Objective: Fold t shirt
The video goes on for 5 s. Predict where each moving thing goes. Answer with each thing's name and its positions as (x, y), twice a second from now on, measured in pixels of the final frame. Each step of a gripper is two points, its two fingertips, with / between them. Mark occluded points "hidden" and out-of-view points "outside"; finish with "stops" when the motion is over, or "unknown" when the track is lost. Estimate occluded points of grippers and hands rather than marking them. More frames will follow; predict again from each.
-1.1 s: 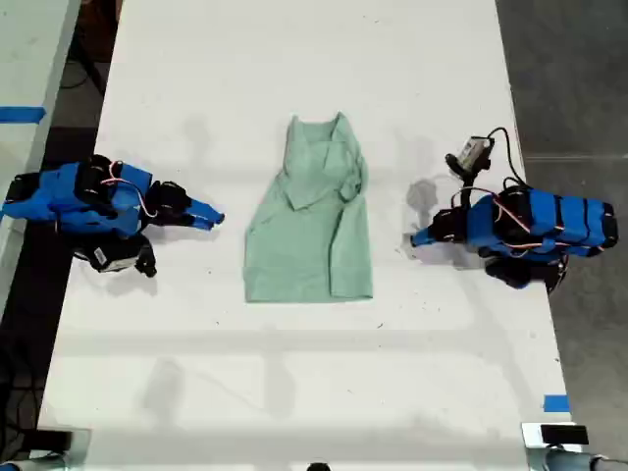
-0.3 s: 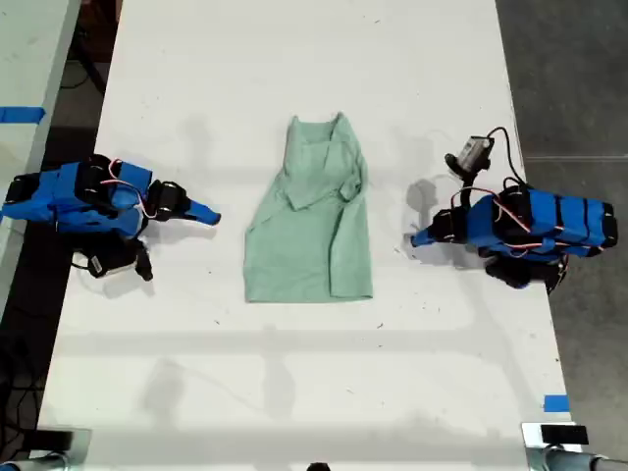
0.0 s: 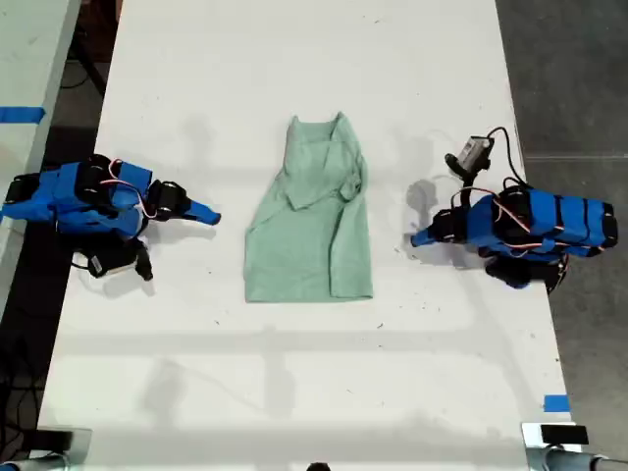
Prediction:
green t-shirt: (314, 222) (314, 222) (314, 222) (314, 222) (314, 222) (312, 220) (311, 221) (315, 219) (320, 216) (323, 214) (326, 211)
robot's left gripper: (218, 221)/(218, 221) (216, 220)/(216, 220) (223, 219)/(223, 219) (246, 243)/(251, 244) (251, 251)/(263, 253) (254, 251)/(255, 251) (268, 248)/(268, 248) (294, 235)/(294, 235) (322, 240)/(338, 243) (317, 234)/(331, 231) (350, 226)/(361, 220)

